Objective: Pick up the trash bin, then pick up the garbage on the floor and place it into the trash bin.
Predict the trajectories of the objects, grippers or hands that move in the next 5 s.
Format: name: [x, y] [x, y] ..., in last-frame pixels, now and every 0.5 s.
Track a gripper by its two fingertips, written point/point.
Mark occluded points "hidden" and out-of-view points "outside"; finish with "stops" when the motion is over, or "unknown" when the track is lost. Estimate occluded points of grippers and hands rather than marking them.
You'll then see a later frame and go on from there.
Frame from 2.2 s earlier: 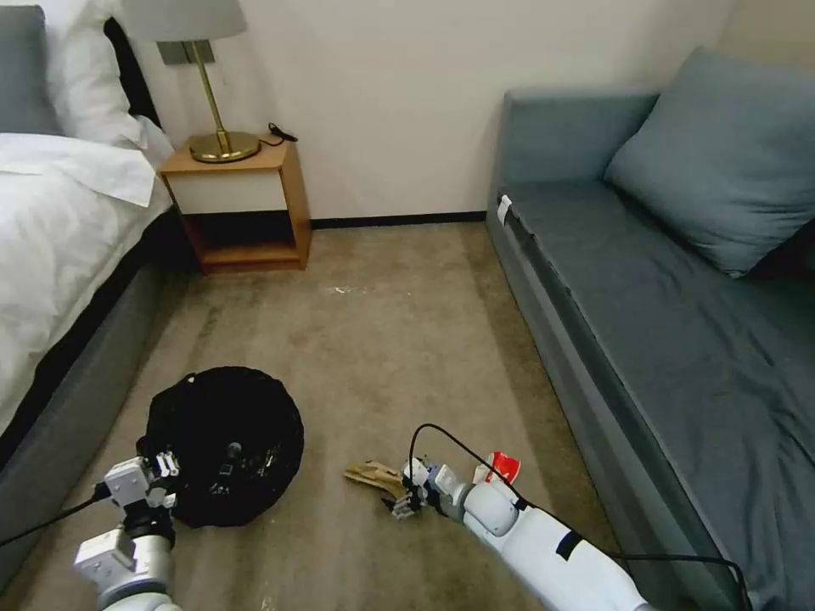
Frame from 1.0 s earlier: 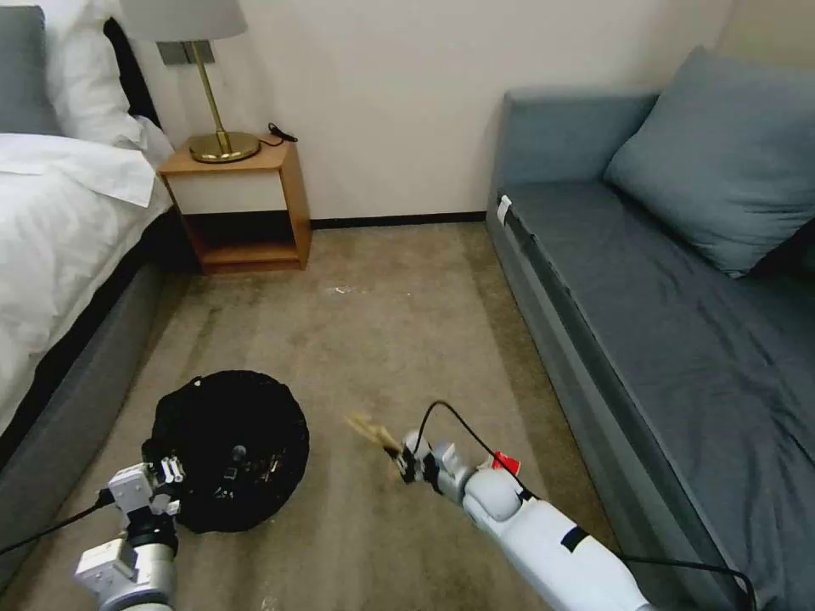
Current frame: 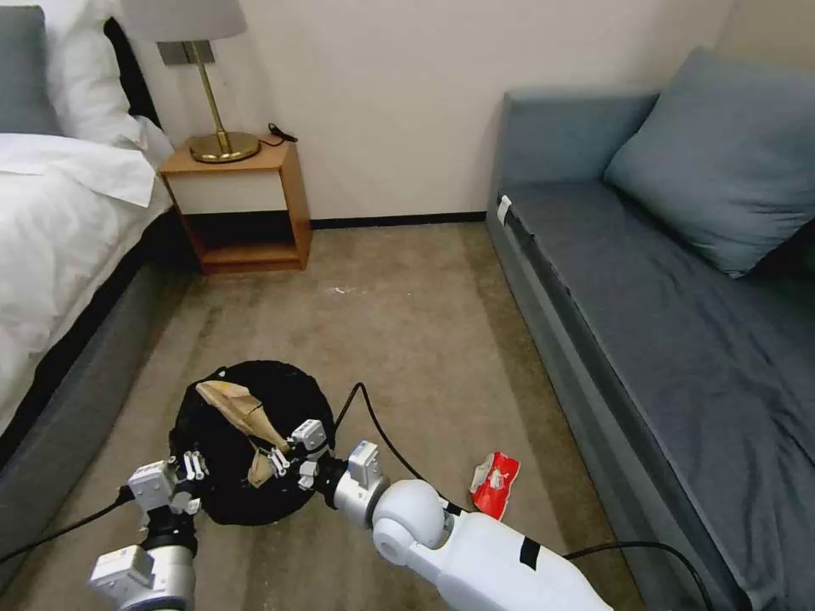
trash bin with black liner: [253, 442] [256, 442] [255, 443] [255, 448] [253, 455] [251, 462] [251, 463] [249, 463] [247, 462] [247, 459] [252, 448]
crumpled brown paper: [244, 424] [262, 420] [265, 434] [260, 435] [259, 442] [256, 447] [256, 448] [255, 447] [253, 446] stops
red and white wrapper: [495, 486] [495, 486] [495, 486] [495, 486] [495, 486] [495, 486] [495, 488] [494, 482] [464, 456] [387, 424] [312, 426]
robot's left gripper: [187, 428]/[191, 427] [191, 427]/[196, 426] [191, 428]/[196, 427] [191, 432]/[196, 431] [191, 440]/[196, 439] [190, 448]/[195, 447] [190, 447]/[195, 445] [186, 447]/[191, 446] [184, 446]/[189, 445] [185, 446]/[190, 444] [188, 430]/[192, 429]
robot's right gripper: [256, 437]/[256, 438] [279, 429]/[268, 438] [314, 423]/[279, 453] [394, 407]/[354, 440] [483, 443]/[438, 459] [518, 465]/[474, 475] [518, 480]/[484, 486] [501, 479]/[491, 481] [478, 452]/[478, 452] [387, 411]/[386, 411] [305, 418]/[304, 418]

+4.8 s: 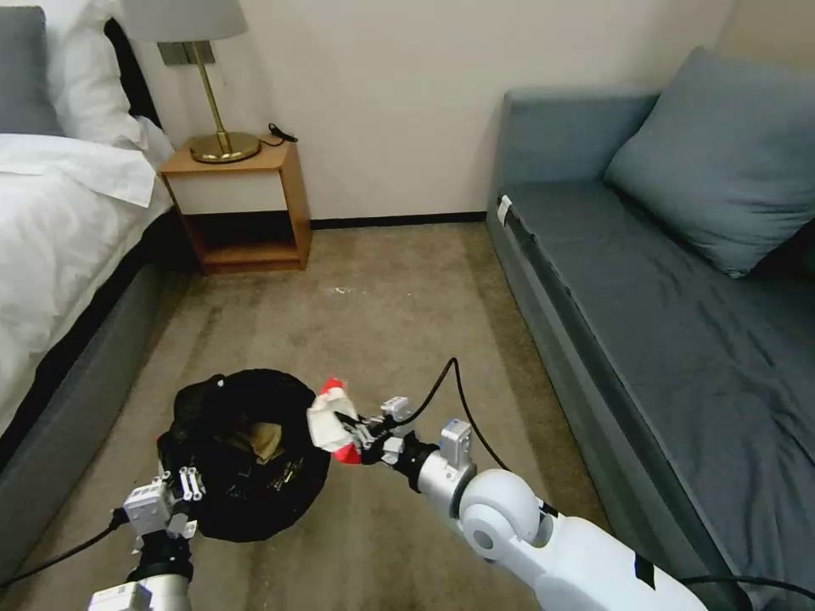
trash bin with black liner: [247, 456] [260, 437] [266, 433] [272, 429] [253, 423] [228, 427] [220, 434] stops
crumpled brown paper: [256, 440] hidden hidden [283, 421] [271, 412] [257, 416] [245, 424] stops
red and white wrapper: [335, 421] [278, 433] [274, 436] [270, 439] [255, 440] [242, 446] [232, 449] hidden hidden hidden hidden
robot's left gripper: [184, 438]/[189, 437] [198, 420]/[203, 419] [214, 415]/[218, 414] [214, 414]/[218, 412] [187, 423]/[191, 421] [157, 446]/[159, 443] [158, 461]/[161, 455] [123, 465]/[142, 434] [115, 428]/[177, 394] [160, 420]/[223, 397] [179, 417]/[239, 396]
robot's right gripper: [332, 413]/[332, 413] [281, 426]/[280, 426] [277, 397]/[277, 397] [302, 403]/[289, 413] [370, 338]/[335, 350] [422, 327]/[385, 335] [417, 331]/[379, 339] [423, 332]/[385, 340] [480, 342]/[435, 346] [514, 374]/[465, 380] [511, 377]/[461, 382]

